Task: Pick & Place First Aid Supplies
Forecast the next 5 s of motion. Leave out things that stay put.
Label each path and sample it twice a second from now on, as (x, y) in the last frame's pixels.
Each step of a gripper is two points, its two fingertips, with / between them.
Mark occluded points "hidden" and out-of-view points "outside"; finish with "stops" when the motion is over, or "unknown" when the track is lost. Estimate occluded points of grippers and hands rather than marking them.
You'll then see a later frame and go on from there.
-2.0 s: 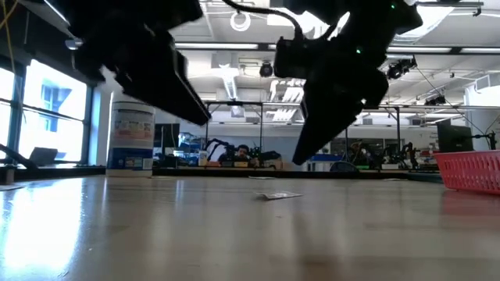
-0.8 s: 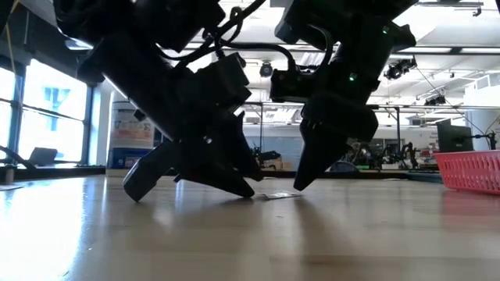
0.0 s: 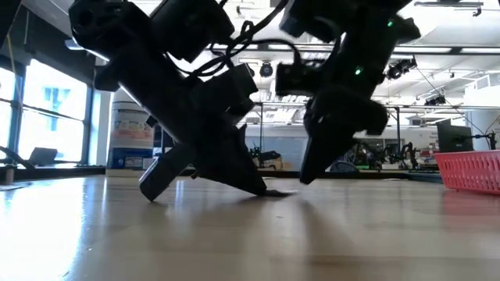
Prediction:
robot's left gripper: (254, 200)/(254, 200) (219, 99)/(219, 99) outside outside outside outside outside outside outside outside outside
robot's right gripper: (304, 184)/(303, 182) (323, 123)/(322, 123) (322, 88)/(322, 89) (317, 87)/(317, 87) (310, 92)/(310, 93) (296, 90)/(296, 92) (293, 87)/(293, 89) (293, 87)/(293, 89) (290, 92)/(291, 94) (297, 101)/(300, 102) (340, 126)/(345, 125)

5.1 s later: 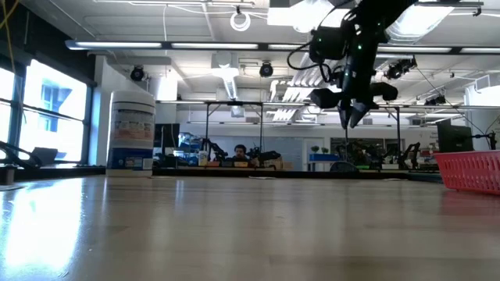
small white first aid packet: (395, 180) (395, 180) (395, 180) (395, 180) (387, 180) (371, 181) (348, 183) (323, 184) (298, 186) (285, 185) (274, 192)
robot's left gripper: outside outside outside outside outside outside outside outside (134, 53)/(133, 51) (195, 103)/(200, 107) (229, 150)/(236, 154)
robot's right gripper: (344, 127)/(350, 126) (378, 157)/(384, 156) (379, 162)/(385, 161) (384, 166)/(385, 166) (379, 179)/(380, 179) (359, 183)/(360, 183) (329, 185)/(329, 185) (267, 163)/(267, 163) (305, 180)/(305, 180) (290, 190)/(290, 190) (302, 111)/(302, 111)

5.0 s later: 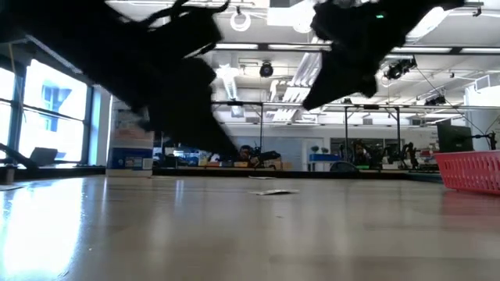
small white first aid packet: (274, 192) (274, 192) (274, 192) (254, 191) (248, 192) (247, 192) (247, 192) (247, 192) (247, 191) (247, 188) (247, 187)
robot's left gripper: (229, 150)/(236, 154) (266, 170)/(273, 175) (271, 193)/(278, 198) (228, 185)/(230, 191) (263, 175)/(268, 181) (268, 186)/(275, 191) (268, 175)/(275, 179) (270, 184)/(277, 187) (256, 189)/(268, 193) (252, 198)/(254, 199) (260, 174)/(260, 174)
robot's right gripper: (302, 111)/(302, 111) (325, 118)/(325, 118) (321, 112)/(321, 112) stops

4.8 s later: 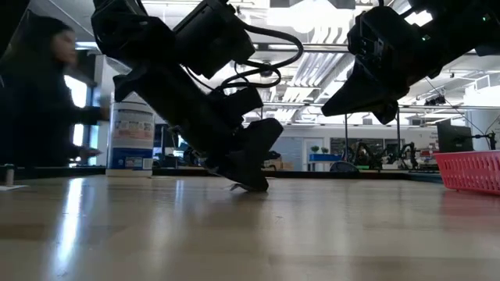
robot's left gripper: (254, 196)/(254, 196) (244, 98)/(244, 98) outside outside outside outside (110, 49)/(114, 47) (140, 92)/(149, 92) (145, 127)/(155, 128) (150, 163)/(160, 164) (143, 176)/(153, 176)
robot's right gripper: (322, 112)/(322, 112) (324, 114)/(324, 114) (321, 110)/(321, 110) (316, 99)/(316, 99) stops

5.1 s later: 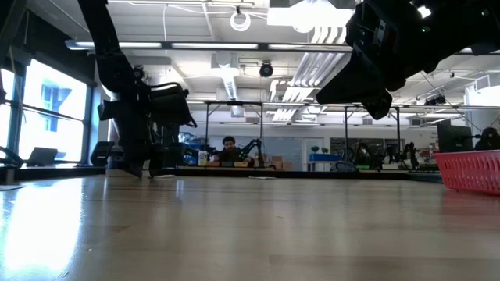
white and red wipe packet: (163, 176) (173, 179) (186, 181) (190, 183) (190, 183) (191, 183) (196, 183) (199, 183) (199, 183) (199, 183) (211, 166)
robot's left gripper: (143, 176)/(153, 177) (156, 179)/(165, 180) (171, 176)/(180, 176) (172, 175)/(181, 174) (175, 179)/(186, 176) (176, 179)/(187, 176) (180, 187)/(186, 186) (186, 183)/(192, 182) (184, 184)/(190, 183) (183, 187)/(188, 186) (188, 176)/(188, 176)

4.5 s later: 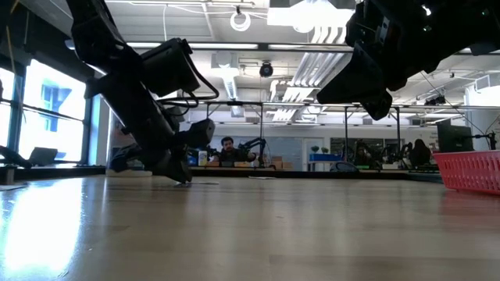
white and red wipe packet: (199, 183) (212, 165) (224, 147) (236, 132) (246, 126) (254, 120) (259, 112) (264, 103) (268, 107) (273, 114) (278, 121)
robot's left gripper: (183, 188)/(187, 187) (190, 173)/(190, 173) (219, 133)/(219, 133) (227, 119)/(227, 119) (240, 96)/(240, 96) (245, 109)/(245, 109) (255, 91)/(255, 91) (256, 87)/(256, 87) (276, 84)/(276, 84) (274, 93)/(274, 93) (268, 84)/(270, 82)
robot's right gripper: (318, 99)/(318, 100) (318, 99)/(318, 100) (314, 93)/(314, 94) (304, 88)/(304, 88) (290, 90)/(290, 90) (276, 88)/(276, 94) (274, 86)/(275, 93) (271, 89)/(273, 96) (272, 91)/(274, 99) (273, 96)/(274, 97) (275, 101)/(275, 101)

